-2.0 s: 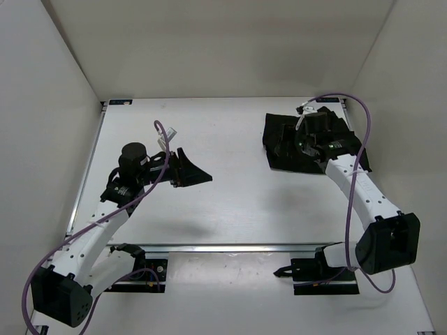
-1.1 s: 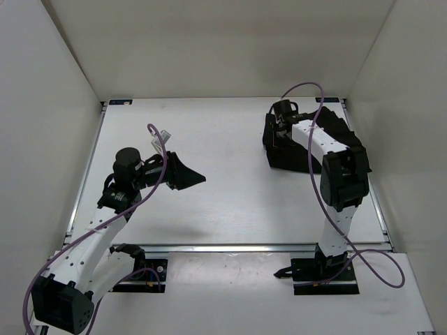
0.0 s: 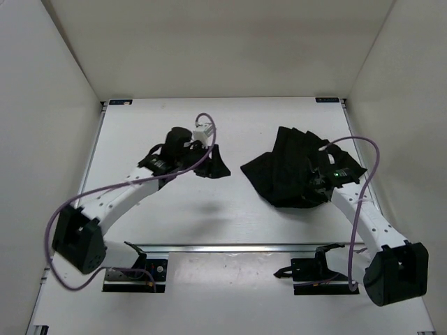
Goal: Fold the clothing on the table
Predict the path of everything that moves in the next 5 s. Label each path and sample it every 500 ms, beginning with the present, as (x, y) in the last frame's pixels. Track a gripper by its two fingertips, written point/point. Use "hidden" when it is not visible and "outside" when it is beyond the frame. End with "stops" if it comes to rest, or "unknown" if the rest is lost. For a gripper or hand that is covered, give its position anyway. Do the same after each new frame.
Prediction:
black pleated skirt: (300, 169) (302, 172) (305, 174) (269, 166) (236, 164) (243, 166) (238, 151) (239, 183) (236, 187) (243, 167) (247, 149)
left gripper: (230, 175)/(230, 172) (239, 176)/(242, 173) (246, 175)/(249, 172) (216, 150)/(219, 146) (183, 124)/(184, 120) (183, 141)/(183, 137) (184, 174)/(184, 171) (188, 213)/(188, 210) (184, 211)/(185, 208) (195, 164)/(197, 160) (191, 146)/(196, 137)
right gripper: (303, 198)/(305, 191) (305, 202)/(307, 195) (307, 201)/(308, 195) (312, 176)/(313, 170) (309, 144)/(309, 139) (291, 148)/(291, 144) (282, 174)/(282, 170) (275, 206)/(276, 202) (279, 204)/(280, 200) (288, 164)/(289, 160) (295, 139)/(293, 134)

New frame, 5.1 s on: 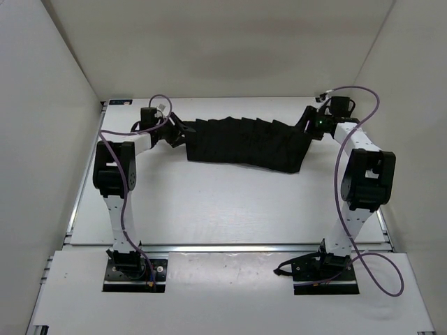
black pleated skirt: (248, 143) (248, 149) (241, 173) (236, 192) (237, 191) (237, 192) (237, 187) (236, 172) (242, 188) (245, 183) (247, 177)
left gripper: (189, 141)/(196, 131) (205, 154)/(210, 149) (195, 174)/(199, 169) (186, 190)/(190, 185) (184, 182)/(192, 178) (186, 175)/(196, 170) (190, 173)/(195, 169) (187, 170)/(189, 167) (193, 167)/(195, 164) (198, 161)/(204, 157) (191, 149)/(199, 144)
right gripper: (297, 131)/(294, 126) (280, 152)/(277, 146) (275, 170)/(273, 165) (271, 185)/(269, 181) (273, 183)/(270, 178) (275, 187)/(272, 182) (279, 187)/(277, 183) (285, 179)/(284, 174) (285, 173)/(283, 169) (290, 163)/(282, 159) (305, 167)/(291, 159)

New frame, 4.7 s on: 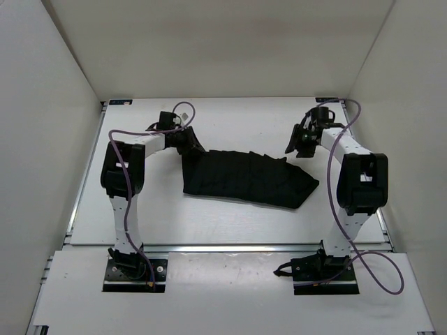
black pleated skirt: (247, 177) (247, 177) (249, 179) (252, 177) (244, 176) (236, 176) (228, 176) (223, 179) (218, 180) (213, 182) (208, 185)
left gripper: (198, 155)/(206, 151) (189, 152)/(197, 147) (200, 191)/(211, 183) (211, 196)/(217, 191) (211, 197)/(217, 192) (210, 197)/(216, 193) (210, 198)/(216, 193) (207, 193)/(212, 189) (201, 187)/(206, 181) (189, 181)/(194, 175) (171, 176)/(175, 171)
right gripper: (296, 157)/(285, 153) (308, 179)/(295, 168) (298, 214)/(295, 196) (300, 203)/(294, 195) (278, 185)/(274, 177) (257, 166)/(254, 160) (235, 154)/(233, 148) (220, 168)/(219, 162) (212, 169)/(211, 163) (204, 178)/(202, 168) (196, 195)/(192, 179)

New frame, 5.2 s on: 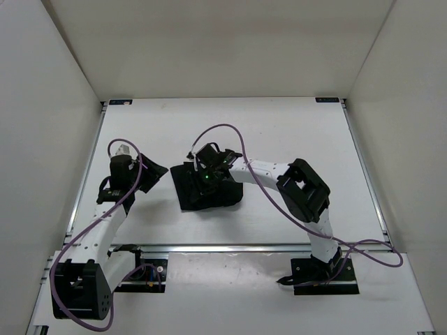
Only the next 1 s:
left gripper: (165, 174)/(168, 170) (174, 183)/(180, 177) (191, 198)/(198, 191)
right gripper: (193, 201)/(189, 183) (210, 191)/(206, 174) (234, 182)/(232, 166)

